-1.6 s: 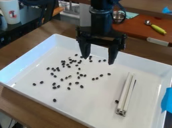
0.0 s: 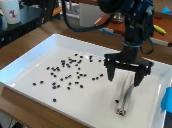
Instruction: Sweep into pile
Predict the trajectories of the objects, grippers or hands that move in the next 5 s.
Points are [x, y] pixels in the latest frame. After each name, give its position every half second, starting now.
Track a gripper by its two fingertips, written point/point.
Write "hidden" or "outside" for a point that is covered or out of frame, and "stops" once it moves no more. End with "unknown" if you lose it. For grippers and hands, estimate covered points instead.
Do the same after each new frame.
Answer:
silver aluminium bar: [126, 94] [125, 94] [116, 91] [97, 86] [77, 81] [51, 76] [36, 73] [53, 62] [85, 59] [104, 69] [118, 75]
black beans: [71, 72] [71, 72] [71, 72] [70, 72] [66, 71] [58, 69] [51, 68] stops
black robot gripper: [110, 81]/[136, 87] [116, 88]/[133, 92] [111, 90]/[123, 93] [93, 84]/[103, 88] [73, 79]/[83, 83] [48, 73]/[57, 77] [34, 69]/[43, 73] [50, 59]/[60, 64] [81, 58]/[91, 63] [99, 69]/[110, 73] [112, 75]/[123, 79]

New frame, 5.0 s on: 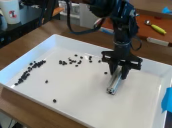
silver aluminium bar: [118, 75] [110, 72] [101, 69] [91, 65] [78, 60] [65, 57] [57, 56] [47, 60] [40, 68] [35, 73] [49, 77]
black beans: [49, 68] [49, 68] [49, 68] [48, 67] [46, 67] [42, 66] [38, 67] [34, 69] [32, 71] [29, 73] [27, 74]
white plastic tray: [93, 84] [93, 84] [93, 84] [93, 84] [93, 84] [93, 84] [93, 84] [92, 85] [92, 85] [92, 86] [91, 87]
black robot gripper: [112, 75]/[123, 79] [105, 72]/[115, 76] [97, 68]/[107, 72] [87, 64]/[96, 68] [74, 60]/[83, 63] [61, 57]/[71, 59] [52, 57]/[62, 58] [43, 62]/[53, 61] [34, 68]/[46, 68] [28, 71]/[41, 73] [43, 75]/[57, 77]

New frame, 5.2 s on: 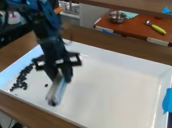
silver aluminium bar: [60, 83] [71, 87] [81, 90] [78, 87] [62, 80] [36, 81] [28, 82] [50, 85] [69, 97] [64, 92] [59, 87]
black beans: [27, 74] [27, 74] [27, 74] [27, 74] [27, 74] [22, 78] [18, 82] [17, 86] [17, 86] [18, 85] [19, 84]
white plastic tray: [91, 87] [91, 87] [91, 87] [91, 87] [91, 87] [89, 89] [88, 91] [88, 93] [88, 93] [89, 92] [89, 92]
black robot gripper: [54, 81]/[68, 83] [65, 86]/[78, 87] [76, 90]/[88, 91] [73, 86]/[85, 88] [57, 77]/[67, 81] [32, 76]/[42, 81] [24, 77]/[36, 83] [46, 82]/[58, 86] [64, 95]/[77, 99] [59, 89]/[71, 93] [54, 83]/[66, 87]

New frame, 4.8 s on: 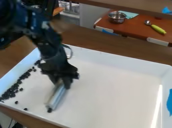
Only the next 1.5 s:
silver aluminium bar: [61, 89] [56, 85] [52, 81] [48, 77]
black robot gripper: [56, 85]/[67, 89] [52, 81]/[63, 85] [48, 77]/[60, 80] [44, 73]/[56, 76]

